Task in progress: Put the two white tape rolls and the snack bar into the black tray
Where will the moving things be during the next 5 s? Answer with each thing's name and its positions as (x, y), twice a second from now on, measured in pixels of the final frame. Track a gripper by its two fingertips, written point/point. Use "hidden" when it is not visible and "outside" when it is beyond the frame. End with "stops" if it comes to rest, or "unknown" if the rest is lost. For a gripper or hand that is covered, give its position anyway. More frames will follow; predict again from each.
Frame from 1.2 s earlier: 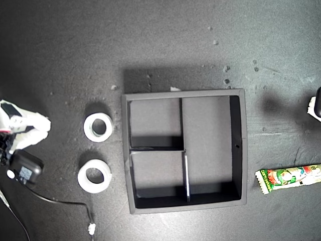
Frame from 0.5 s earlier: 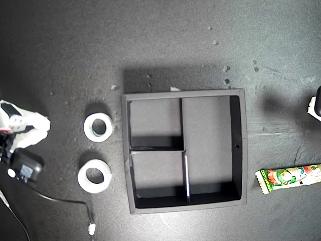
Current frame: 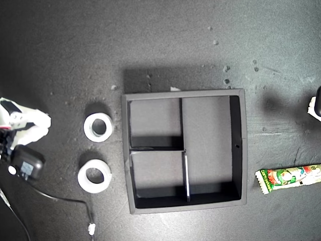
small white tape roll: (98, 128) (98, 128) (98, 128) (98, 128) (98, 128) (94, 128) (107, 145) (134, 173) (157, 195) (161, 190) (163, 186)
green wrapped snack bar: (311, 176) (311, 176) (311, 176) (311, 176) (311, 176) (311, 176) (313, 174) (316, 172) (315, 170) (297, 167) (272, 164)
left gripper: (50, 121)/(48, 131) (79, 121)/(74, 136) (92, 134)/(79, 151) (96, 135)/(79, 153) (101, 131)/(83, 147) (98, 129)/(84, 141) (110, 145)/(100, 155) (138, 175)/(127, 184) (161, 196)/(149, 206) (165, 190)/(152, 200) (157, 181)/(143, 192)
right gripper: (308, 106)/(308, 111) (294, 91)/(292, 97) (290, 126)/(292, 131) (263, 171)/(274, 173) (255, 173)/(273, 183) (274, 158)/(292, 185) outside outside outside outside (255, 157)/(282, 165)

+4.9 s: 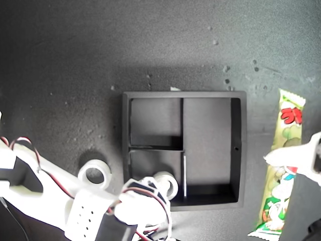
large white tape roll: (94, 176) (94, 176) (94, 176) (100, 168) (105, 160) (132, 139) (155, 126) (156, 130) stops
green wrapped snack bar: (282, 165) (229, 158) (214, 153) stops
left gripper: (169, 184)/(155, 194) (109, 168)/(96, 182) (102, 186)/(90, 202) (105, 174)/(93, 188) (107, 162)/(96, 174) (132, 140)/(121, 150) (159, 126)/(144, 138) (109, 113)/(99, 125) (57, 106)/(53, 117) (53, 116)/(50, 126) (50, 117)/(48, 128)
right gripper: (265, 158)/(293, 165) (214, 154)/(238, 163) (190, 158)/(225, 164) (239, 156)/(260, 165) (287, 154)/(296, 165) (316, 152)/(317, 165) (302, 134)/(302, 146) (309, 126)/(309, 137) (316, 117)/(317, 128) stops

